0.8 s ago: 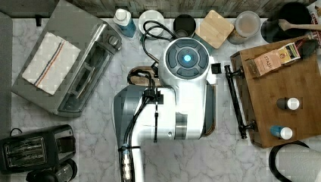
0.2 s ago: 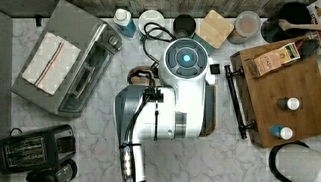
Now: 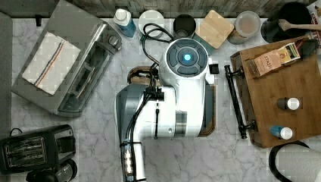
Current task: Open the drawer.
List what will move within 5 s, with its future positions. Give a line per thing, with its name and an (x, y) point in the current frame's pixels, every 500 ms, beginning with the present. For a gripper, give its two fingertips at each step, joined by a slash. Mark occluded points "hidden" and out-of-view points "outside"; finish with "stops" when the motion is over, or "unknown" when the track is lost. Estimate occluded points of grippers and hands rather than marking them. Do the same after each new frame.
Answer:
robot gripper: (189, 78)/(169, 78) (193, 84)/(174, 87) (208, 92)/(192, 99) (224, 100)/(210, 110) (239, 108)/(228, 122) (239, 106)/(231, 121) (237, 102)/(231, 117) (239, 103)/(234, 117) (242, 105)/(236, 118) (246, 107)/(240, 119) (243, 107)/(237, 118)

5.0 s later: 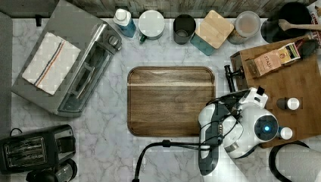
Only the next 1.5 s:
wooden drawer with black handle: (271, 94) (266, 95) (257, 98) (246, 101)
robot gripper: (243, 107)/(237, 118) (237, 102)/(232, 113) (229, 102)/(225, 113) (216, 108)/(210, 119)

